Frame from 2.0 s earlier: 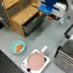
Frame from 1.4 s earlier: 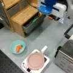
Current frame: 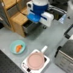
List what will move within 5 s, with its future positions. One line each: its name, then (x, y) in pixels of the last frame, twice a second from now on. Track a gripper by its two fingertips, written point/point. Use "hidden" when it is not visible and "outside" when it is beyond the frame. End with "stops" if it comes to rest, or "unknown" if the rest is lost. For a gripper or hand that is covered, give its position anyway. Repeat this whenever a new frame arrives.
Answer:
gripper: (35, 22)/(44, 28) (29, 27)/(37, 33) (25, 30)/(34, 36) (20, 32)/(28, 38) (18, 34)/(25, 40) (15, 35)/(23, 41) (15, 36)/(22, 42) (15, 40)/(22, 45) (15, 42)/(22, 47) stops

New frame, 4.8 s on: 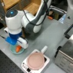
gripper: (14, 42)/(22, 47) (14, 42)/(21, 47) (14, 42)/(21, 47) (14, 42)/(21, 47) (14, 42)/(21, 47) (14, 41)/(20, 47) (13, 41)/(20, 47) (14, 44)/(21, 49) (14, 45)/(21, 50) (14, 45)/(21, 50) (14, 46)/(21, 51)

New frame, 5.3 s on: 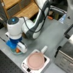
orange toy carrot: (19, 49) (19, 49) (18, 49) (18, 49) (17, 47) (18, 47) (22, 50) (26, 54) (30, 56) (32, 59) (33, 60)
gripper: (14, 46)/(21, 51) (15, 46)/(21, 51) (17, 48)/(19, 51) (16, 48)/(19, 51) (15, 46)/(18, 49) (16, 45)/(19, 48) (20, 49)/(23, 52) (24, 52)/(27, 55) (28, 54)/(32, 58) (30, 55)/(34, 59) (32, 58)/(35, 61)

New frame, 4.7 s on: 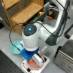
orange toy carrot: (32, 60) (34, 61) (35, 61) (35, 60) (35, 60) (36, 60) stops
gripper: (31, 56)/(34, 60) (32, 58)/(35, 62) (32, 57)/(37, 63) (31, 56)/(37, 65) (30, 54)/(37, 62) (30, 52)/(37, 60) (31, 49)/(39, 57) (37, 41)/(45, 48) (42, 35)/(51, 41) (42, 31)/(52, 36) (41, 29)/(51, 34)

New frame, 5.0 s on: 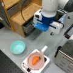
gripper: (41, 29)/(51, 34) (42, 23)/(51, 28) (41, 19)/(50, 23) (39, 18)/(47, 21) (38, 17)/(47, 21) (37, 17)/(45, 21) (36, 18)/(43, 22) (35, 19)/(43, 23) (35, 20)/(42, 24) (35, 21)/(42, 25) (37, 22)/(44, 26)

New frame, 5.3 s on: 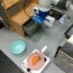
wide gray fabric drawer: (35, 23) (36, 24) (37, 25) (38, 26) (38, 26) (39, 27) (39, 26) stops
gripper: (39, 23)/(46, 27) (40, 23)/(48, 28) (42, 24)/(49, 29) (43, 27)/(50, 32) (43, 28)/(51, 33) (43, 28)/(51, 33) (43, 27)/(50, 32) (43, 26)/(50, 32) (41, 25)/(49, 31) (41, 24)/(49, 30) (42, 23)/(50, 28)

